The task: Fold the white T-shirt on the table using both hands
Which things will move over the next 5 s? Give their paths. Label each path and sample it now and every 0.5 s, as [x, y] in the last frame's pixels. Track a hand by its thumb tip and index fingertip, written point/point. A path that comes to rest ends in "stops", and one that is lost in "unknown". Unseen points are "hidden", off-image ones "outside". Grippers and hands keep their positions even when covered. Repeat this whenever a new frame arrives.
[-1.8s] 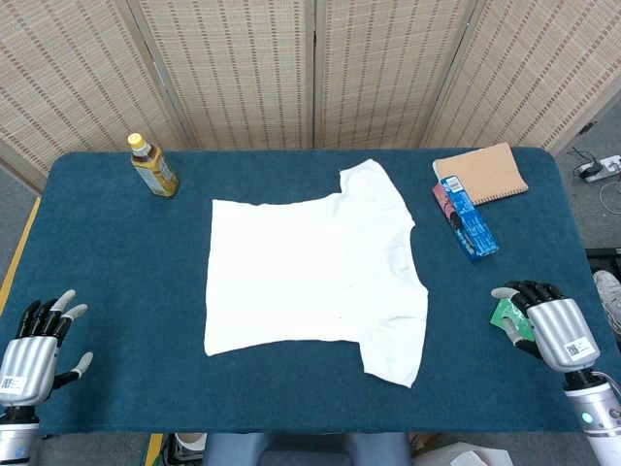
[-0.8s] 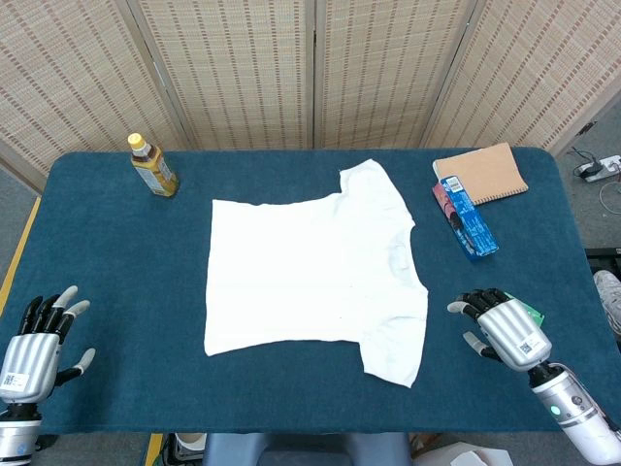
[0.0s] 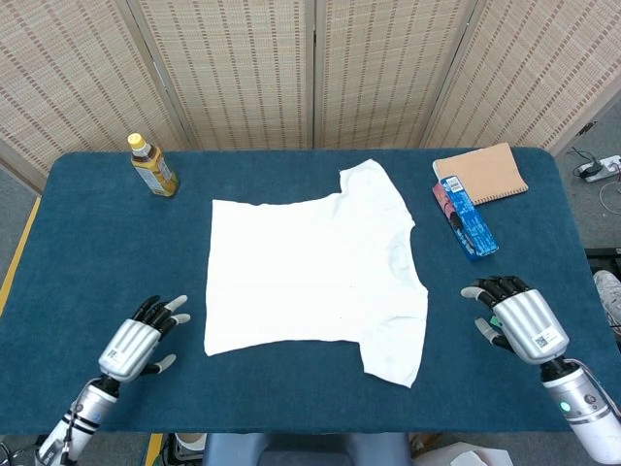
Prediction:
left robot hand: [174, 356]/[188, 317] [203, 360]/[218, 322] [213, 359]/[229, 323] [213, 354]/[227, 319] [213, 348]/[225, 319] [214, 342]/[223, 326] [217, 338]/[222, 330] stops
right robot hand: [477, 320]/[462, 292] [479, 321]/[465, 293] [483, 323]/[469, 294] [483, 323]/[469, 294] [484, 323]/[471, 294] [480, 324]/[466, 296] [459, 331]/[441, 306] [440, 328]/[419, 301] [428, 329]/[408, 302] [427, 327]/[407, 300] [424, 324]/[403, 298]

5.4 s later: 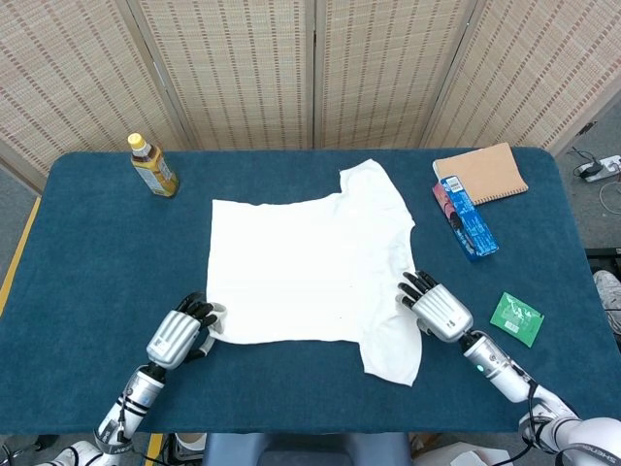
white T-shirt: [319, 272] [317, 271] [316, 271] [304, 275] [294, 302] [291, 330] [290, 345] [294, 333] [296, 320] [296, 316] [296, 312]
left robot hand: [213, 337]/[218, 329] [209, 333]/[215, 328] [203, 330]/[210, 324] [173, 329]/[182, 323] [153, 355]/[165, 349] [140, 383]/[153, 378] [133, 401]/[147, 396] [144, 381]/[155, 375] [159, 344]/[170, 342] [172, 325]/[182, 313] [183, 310]/[193, 290]
right robot hand: [418, 322]/[398, 298] [415, 320]/[405, 305] [416, 323]/[408, 311] [411, 335]/[407, 322] [411, 364]/[407, 350] [421, 395]/[416, 381] [425, 411]/[421, 397] [421, 385]/[418, 372] [417, 351]/[414, 339] [413, 333]/[408, 317] [410, 317]/[403, 299]

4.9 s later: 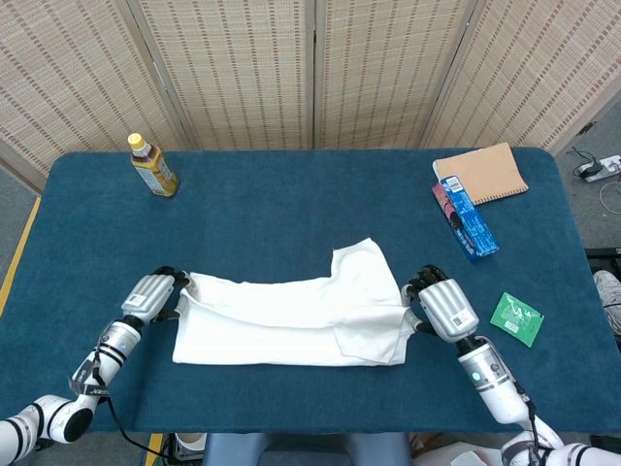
left robot hand: [181, 313]/[191, 291] [183, 302]/[193, 283] [183, 296]/[191, 275] [181, 293]/[188, 272] [179, 289]/[188, 268] [179, 276]/[186, 250] [174, 281]/[171, 235] [160, 297]/[156, 249] [156, 316]/[154, 266] stops
right robot hand: [411, 320]/[405, 301] [408, 309]/[402, 290] [407, 300]/[401, 281] [406, 294]/[401, 275] [405, 299]/[400, 280] [403, 298]/[394, 265] [397, 301]/[384, 253] [388, 328]/[382, 310] [383, 337]/[376, 318] [383, 333]/[377, 316] [381, 325]/[376, 312]

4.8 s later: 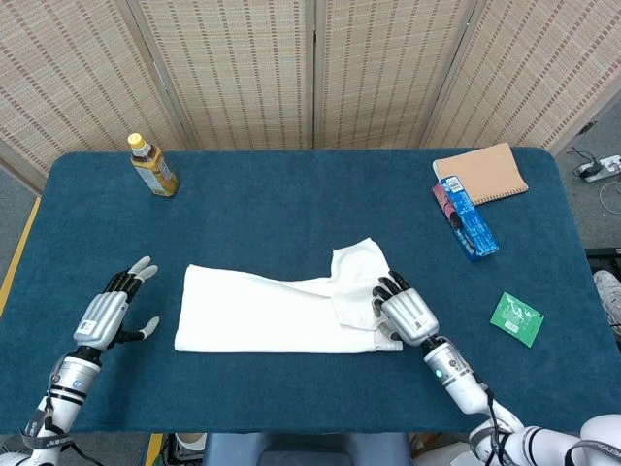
left robot hand: [158, 318]/[156, 268] [153, 317]/[151, 266] [147, 316]/[144, 264] [142, 317]/[137, 266] [140, 317]/[135, 266] [137, 316]/[135, 265] [134, 313]/[142, 271] [141, 311]/[159, 276] [161, 312]/[184, 279] [171, 315]/[194, 281] [178, 316]/[199, 281]
right robot hand: [381, 328]/[376, 314] [379, 321]/[375, 309] [380, 281]/[376, 265] [377, 261]/[376, 245] [373, 254]/[368, 210] [375, 249]/[367, 196] [402, 268]/[393, 221] [433, 300]/[423, 257] [443, 314]/[434, 276] [449, 313]/[444, 278] [454, 312]/[450, 277]

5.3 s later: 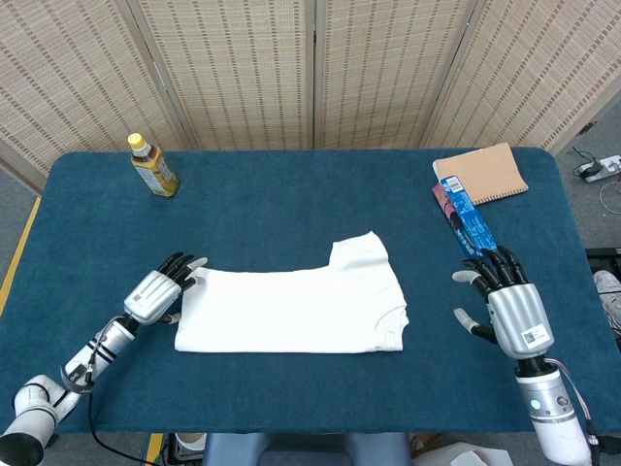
white T-shirt: [295, 303] [296, 303] [296, 303] [294, 303] [291, 303] [250, 303] [220, 301] [243, 303] [260, 302] [268, 301] [270, 301]
left robot hand: [182, 317]/[202, 281] [189, 313]/[207, 291] [192, 310]/[207, 297] [186, 313]/[200, 298] [177, 317]/[190, 299] [131, 314]/[147, 290] [104, 310]/[117, 284] [164, 310]/[178, 288] [218, 309]/[233, 290] [254, 311]/[268, 293] [276, 314]/[290, 296]
right robot hand: [456, 311]/[453, 277] [458, 310]/[455, 279] [459, 310]/[457, 282] [457, 310]/[456, 284] [453, 310]/[453, 285] [439, 309]/[438, 284] [437, 309]/[436, 283] [452, 308]/[452, 284] [464, 307]/[466, 283] [472, 305]/[475, 282] [481, 306]/[484, 282]

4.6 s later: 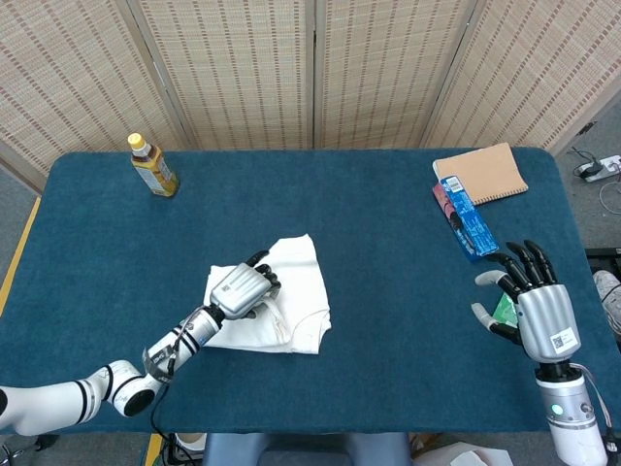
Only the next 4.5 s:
left robot hand: [260, 312]/[274, 294] [280, 315]/[294, 297] [289, 319]/[304, 302] [293, 316]/[317, 285] [295, 312]/[326, 268] [295, 306]/[328, 262] [299, 306]/[333, 260] [290, 297]/[318, 248] [251, 288]/[268, 232] [176, 298]/[174, 237]
right robot hand: [474, 305]/[476, 282] [482, 306]/[486, 282] [490, 307]/[495, 282] [493, 306]/[498, 281] [495, 305]/[500, 281] [496, 304]/[501, 281] [496, 304]/[501, 281] [495, 304]/[501, 281] [499, 304]/[500, 283] [501, 311]/[494, 287]

